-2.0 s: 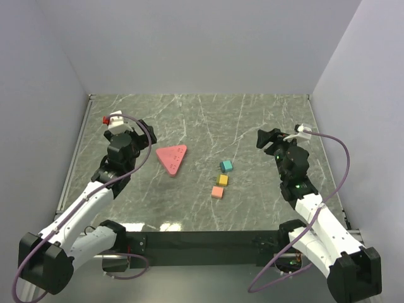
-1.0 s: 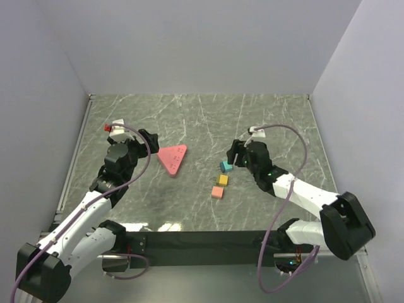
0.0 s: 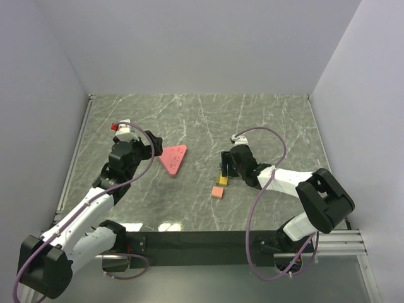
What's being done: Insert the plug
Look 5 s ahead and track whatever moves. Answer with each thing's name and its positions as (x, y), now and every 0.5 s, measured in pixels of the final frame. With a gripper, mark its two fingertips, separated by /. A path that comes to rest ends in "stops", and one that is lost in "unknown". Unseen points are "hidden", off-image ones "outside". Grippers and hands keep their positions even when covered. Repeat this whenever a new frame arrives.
teal cube plug: (226, 166) (226, 166) (223, 166) (213, 161) (208, 159) (209, 160) (210, 160) (205, 162) (196, 164) (198, 168) (199, 170)
robot's left gripper: (140, 142)/(160, 138) (142, 142)/(162, 139) (151, 140)/(170, 140) (175, 145)/(191, 149) (191, 152)/(205, 158) (198, 157)/(209, 162) (206, 159)/(209, 161) (191, 153)/(194, 154) (193, 160)/(194, 163) (196, 164)/(197, 169) (196, 165)/(197, 170)
robot's right gripper: (222, 168)/(235, 167) (222, 170)/(233, 168) (221, 169)/(230, 167) (210, 167)/(219, 163) (205, 167)/(214, 162) (205, 167)/(214, 162) (206, 167)/(215, 162) (203, 169)/(220, 158) (206, 160)/(217, 149) (201, 173)/(203, 162) (199, 176)/(200, 169)

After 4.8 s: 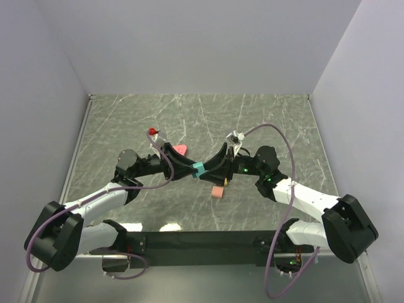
pink triangular power strip: (172, 158) (172, 158) (172, 158) (172, 158) (172, 158) (172, 158) (174, 159) (178, 162) (182, 167) (185, 173) (186, 173)
teal cube plug: (199, 169) (200, 172) (202, 171) (209, 165) (212, 162) (212, 162) (212, 161) (212, 156) (210, 156) (205, 160) (199, 160)
robot's left gripper: (196, 165)/(197, 169) (198, 168)/(198, 172) (197, 162)/(200, 175) (175, 146)/(186, 154) (150, 150)/(166, 148) (150, 150)/(163, 146) (156, 153)/(166, 150) (161, 152)/(166, 150) (170, 166)/(176, 164) (168, 170)/(173, 167) (169, 169)/(174, 166)
robot's right gripper: (200, 176)/(200, 167) (200, 175)/(200, 170) (202, 174)/(203, 170) (211, 165)/(214, 162) (213, 163)/(216, 160) (212, 164)/(216, 161) (212, 164)/(215, 161) (212, 163)/(215, 160) (211, 151)/(216, 150) (204, 160)/(209, 160) (197, 162)/(202, 162)

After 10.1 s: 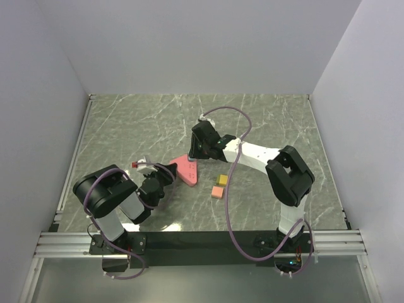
teal cube plug: (193, 155) (198, 158) (201, 157) (198, 151) (193, 149) stops
yellow cube plug: (222, 181) (222, 181) (222, 181) (222, 181) (222, 181) hidden hidden hidden (209, 175) hidden hidden
robot's left gripper: (170, 166)/(176, 164) (176, 165)/(182, 164) (178, 166)/(183, 164) (172, 157)/(178, 155) (167, 159)/(183, 154) (163, 159)/(180, 155) (162, 161)/(178, 157) (182, 163)/(196, 165) (196, 168)/(206, 171) (201, 168)/(209, 170) (208, 170)/(209, 170)
robot's right gripper: (190, 156)/(195, 156) (189, 160)/(203, 160) (197, 154)/(214, 154) (217, 168)/(233, 169) (221, 174)/(236, 175) (218, 178)/(231, 180) (218, 182)/(228, 182) (212, 175)/(222, 174) (206, 180)/(216, 176) stops

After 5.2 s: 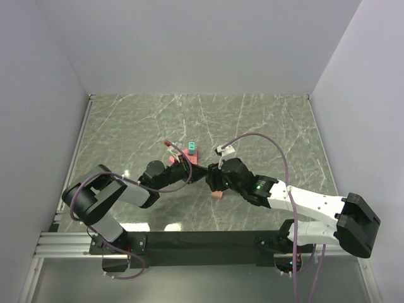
yellow cube plug: hidden (205, 172) (203, 175) (203, 179) (204, 180) (204, 180) (205, 176) (203, 167) (200, 160) (199, 162) (196, 160)
robot's left gripper: (209, 171)/(210, 171) (200, 163)/(202, 164) (198, 169)/(199, 171) (200, 174)/(201, 176) (201, 175)/(202, 178) (201, 174)/(203, 178) (185, 159)/(194, 165) (162, 163)/(175, 159) (163, 160)/(174, 156) (168, 159)/(177, 156) (171, 160)/(178, 158)
robot's right gripper: (206, 180)/(216, 176) (203, 180)/(219, 171) (208, 174)/(216, 166) (204, 180)/(207, 171) (202, 183)/(205, 176) (204, 182)/(205, 179) (205, 176)/(207, 174) (201, 159)/(204, 158) (199, 159)/(204, 159) (198, 161)/(203, 161) (195, 159)/(200, 159)

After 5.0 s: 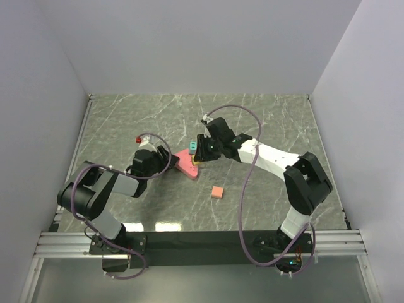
pink triangular power strip: (187, 162) (189, 163) (189, 165) (189, 165) (188, 166) (188, 166) (189, 167) (189, 168) stops
teal cube plug: (193, 148) (196, 148) (195, 150) (195, 150) (194, 151) (194, 152) (195, 153) (195, 154) (192, 155) stops
robot's left gripper: (171, 160)/(178, 158) (174, 157)/(179, 155) (173, 161)/(178, 159) (173, 160)/(179, 158) (172, 162)/(178, 160) (172, 162)/(178, 160) (173, 162)/(179, 161) (173, 164)/(179, 162) (171, 166)/(177, 165) stops

